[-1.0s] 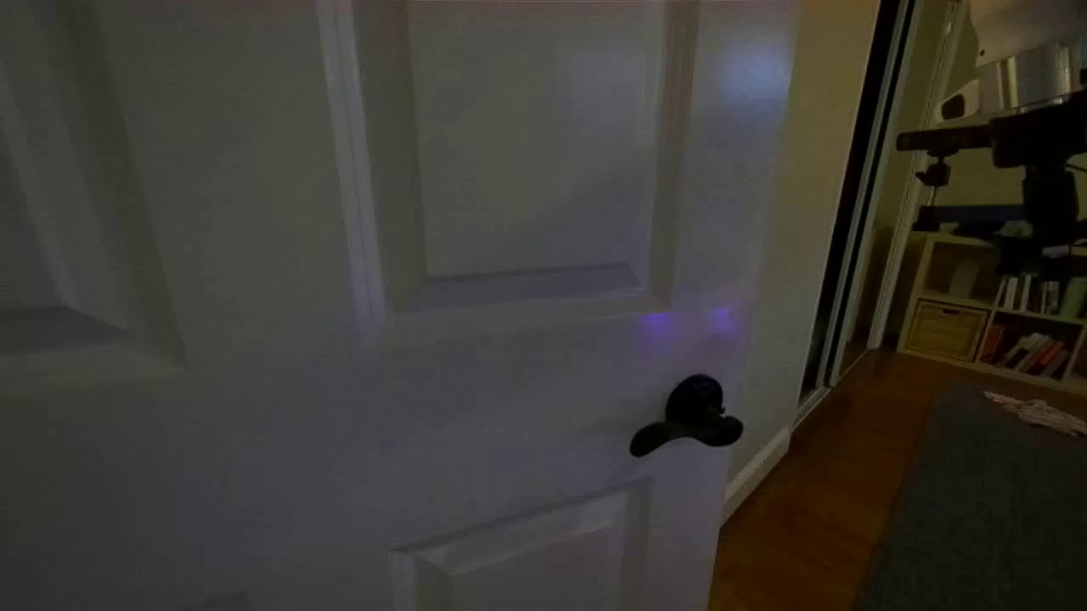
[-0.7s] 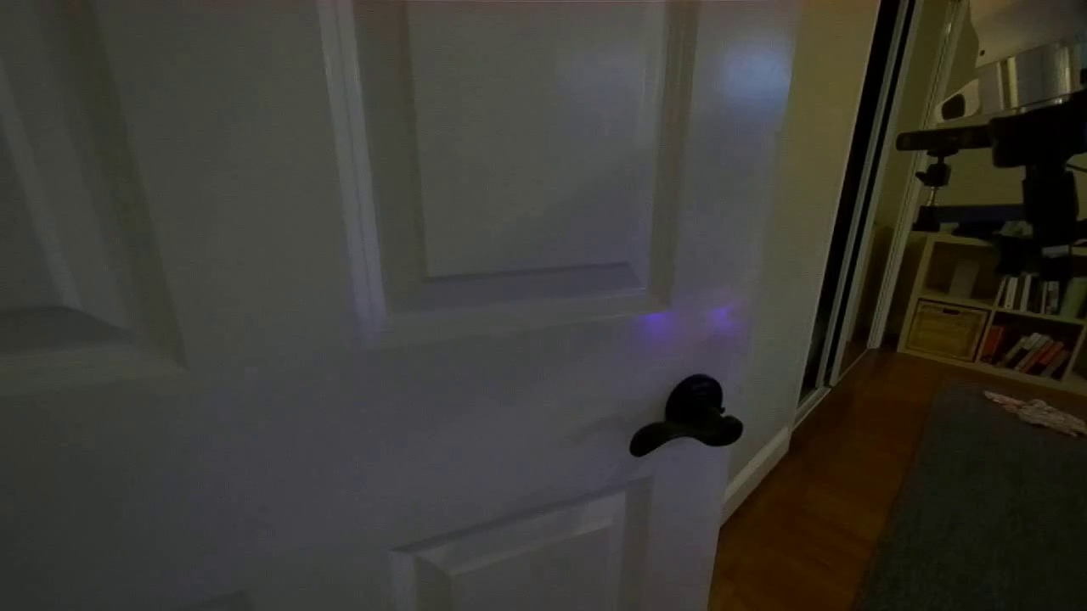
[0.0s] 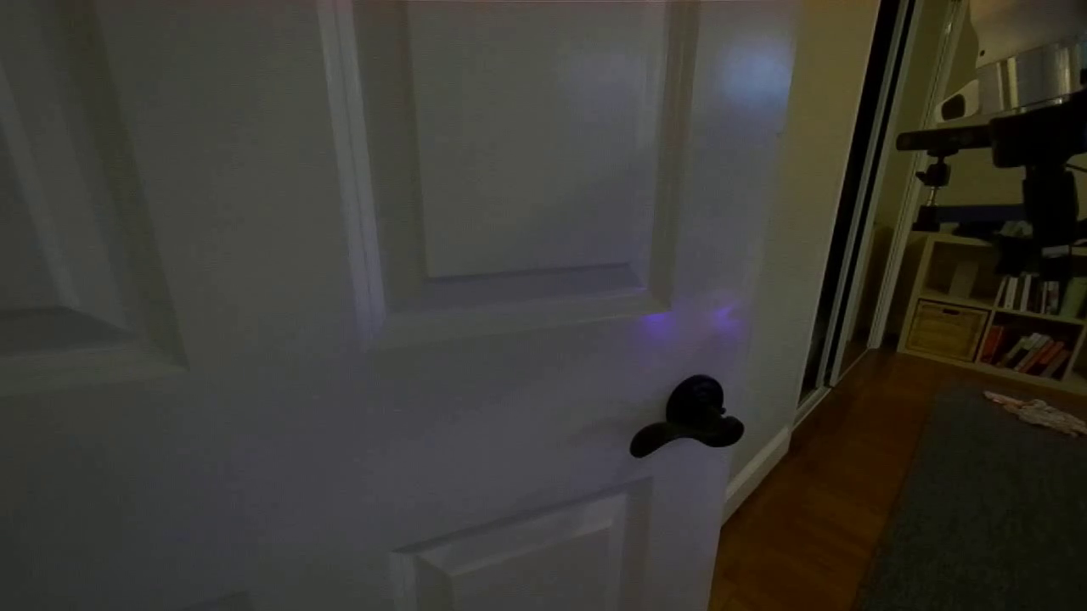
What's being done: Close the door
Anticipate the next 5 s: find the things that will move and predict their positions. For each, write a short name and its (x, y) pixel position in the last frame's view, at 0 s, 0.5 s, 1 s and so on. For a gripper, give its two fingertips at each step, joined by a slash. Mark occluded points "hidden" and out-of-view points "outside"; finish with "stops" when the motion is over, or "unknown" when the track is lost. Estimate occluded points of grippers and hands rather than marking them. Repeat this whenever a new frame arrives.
white panel door with black handle: (380, 300) (380, 300) (380, 300) (380, 300) (380, 300) (380, 300) (380, 300) (378, 300) (363, 300) (339, 301) (321, 301)
gripper: (1049, 254)/(1055, 278) (1049, 254)/(1055, 278) (1049, 254)/(1055, 278) (1007, 270)/(1014, 297) (919, 293)/(907, 314) (832, 271)/(808, 281) (796, 265)/(775, 268) (727, 254)/(714, 254) (684, 255)/(684, 256) (647, 256)/(646, 256) (611, 249)/(610, 249)

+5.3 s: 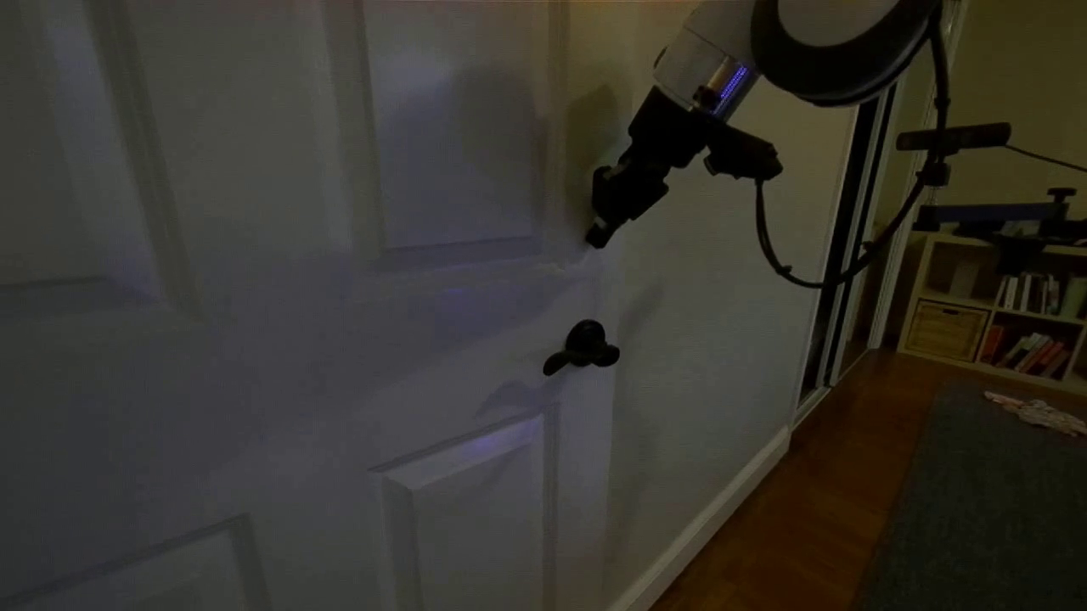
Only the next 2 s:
white panel door with black handle: (309, 302) (296, 303) (284, 304) stops
gripper: (595, 244)/(593, 244) (568, 235)/(567, 235) (544, 237)/(542, 237) (547, 246)/(546, 246) (625, 273)/(612, 281)

